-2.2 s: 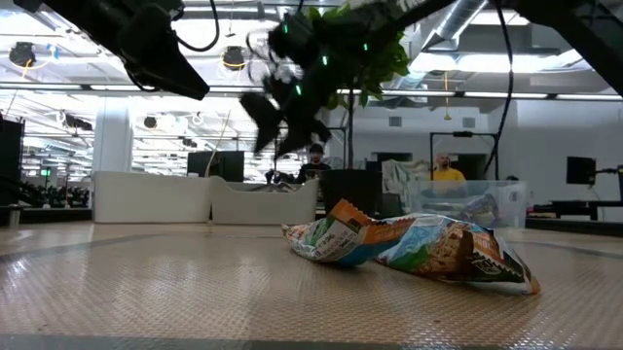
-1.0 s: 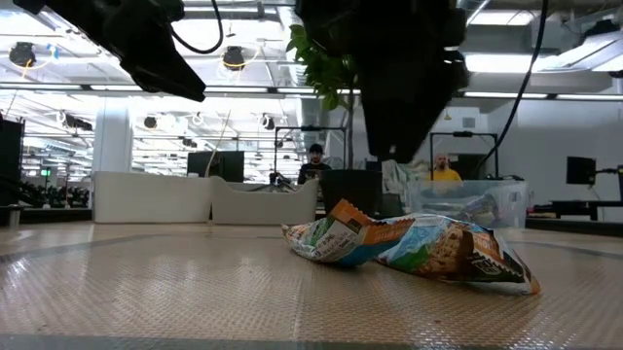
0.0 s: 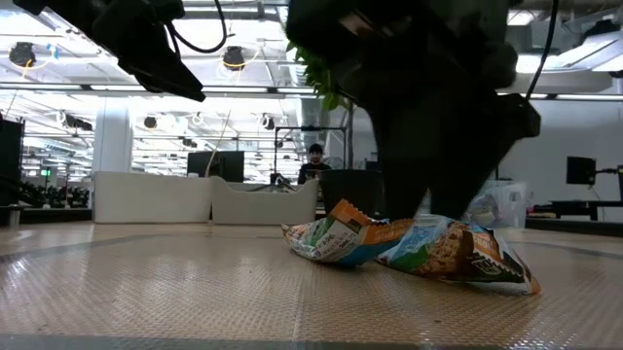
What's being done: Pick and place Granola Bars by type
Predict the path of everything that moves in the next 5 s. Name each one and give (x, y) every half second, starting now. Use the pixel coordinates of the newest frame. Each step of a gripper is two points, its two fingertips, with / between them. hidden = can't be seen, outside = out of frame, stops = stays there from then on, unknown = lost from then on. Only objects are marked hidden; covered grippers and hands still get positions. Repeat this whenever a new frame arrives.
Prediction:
blue and orange granola bar: (450, 250) (447, 248) (445, 246) (368, 187) (305, 118) (252, 61) (243, 51) (237, 46) (234, 50) (205, 81) (177, 112)
robot's left gripper: (205, 98)/(201, 89) (205, 98)/(201, 89) (205, 98)/(201, 89) (204, 99)/(207, 87) (222, 65)/(232, 47) (228, 50)/(239, 27) (239, 44)/(249, 20) (242, 37)/(247, 26) (241, 39)/(243, 36) (210, 83)/(213, 83) (163, 117)/(166, 118)
robot's right gripper: (408, 228)/(442, 233) (413, 254)/(435, 255) (414, 273)/(423, 272) (350, 195)/(356, 196) (265, 97)/(267, 98) (239, 60)/(241, 61) (224, 42)/(226, 43) (224, 43)/(226, 44) (225, 45)/(228, 47) (248, 85)/(259, 90) (284, 132)/(296, 134)

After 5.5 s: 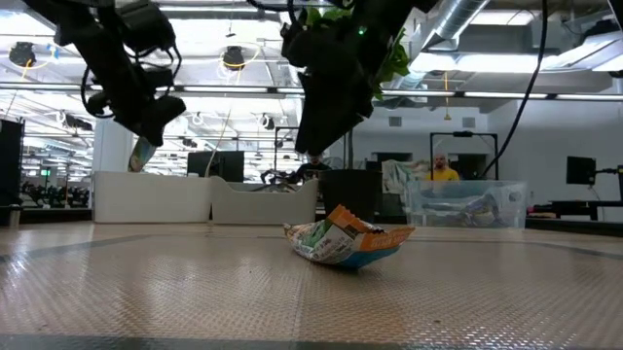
crumpled blue and orange granola bar: (347, 240) (347, 240) (347, 240) (347, 240) (347, 240) (352, 244) (311, 207) (269, 170) (227, 133) (207, 102) (190, 78)
robot's left gripper: (157, 143)/(159, 144) (156, 167)/(159, 168) (164, 161)/(177, 166) (207, 93)/(209, 84) (192, 50)/(175, 27) (176, 48)/(155, 25) (176, 57)/(159, 35) (184, 63)/(180, 43) (182, 56)/(191, 39) (193, 74)/(204, 58) (195, 79)/(207, 65)
robot's right gripper: (302, 153)/(312, 156) (304, 151)/(313, 155) (321, 155)/(330, 164) (357, 153)/(369, 168) (328, 149)/(354, 170) (331, 238)/(366, 254) (330, 254)/(351, 264) (244, 195)/(246, 196) (221, 138)/(222, 138) (199, 105)/(200, 106) (184, 79)/(185, 79)

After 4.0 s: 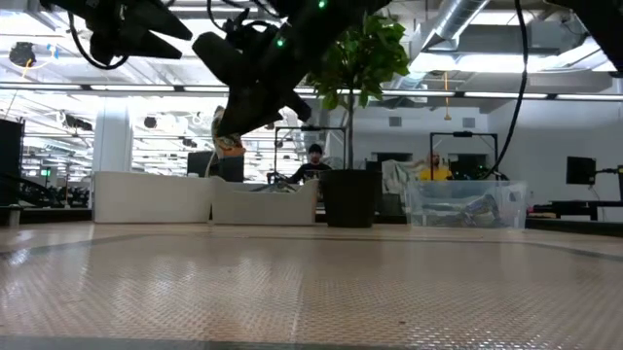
crumpled blue and orange granola bar: (227, 133) (207, 102) (190, 78) (188, 73) (174, 90) (159, 107) (145, 123) hidden hidden hidden hidden
robot's left gripper: (182, 56)/(191, 39) (193, 74)/(204, 58) (195, 79)/(207, 65) (194, 83)/(206, 70) (196, 79)/(200, 75) (181, 87)/(185, 86) (152, 103)/(157, 106) (137, 128)/(142, 131) (140, 129)/(152, 139) (176, 97)/(185, 96) (183, 86)/(188, 78)
robot's right gripper: (221, 138)/(222, 138) (199, 105)/(200, 106) (184, 79)/(185, 79) (183, 73)/(184, 73) (189, 77)/(191, 78) (191, 86)/(208, 92) (188, 85)/(208, 93) (193, 105)/(212, 111) (187, 111)/(201, 120) (275, 86)/(275, 104) (416, 57)/(398, 79)

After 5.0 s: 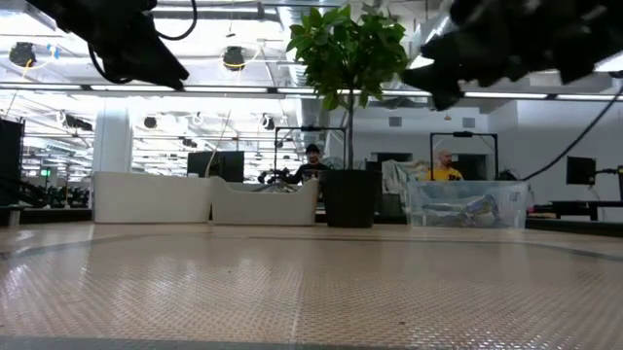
robot's left gripper: (183, 86)/(188, 78) (187, 80)/(193, 70) (182, 86)/(189, 77) (185, 83)/(189, 67) (185, 83)/(188, 66) (176, 93)/(174, 74) (150, 109)/(127, 88) (143, 73)/(114, 57) (148, 74)/(121, 65) stops
robot's right gripper: (416, 57)/(398, 79) (486, 66)/(459, 89) (506, 88)/(477, 107) (507, 115)/(484, 129) (505, 125)/(485, 136) stops

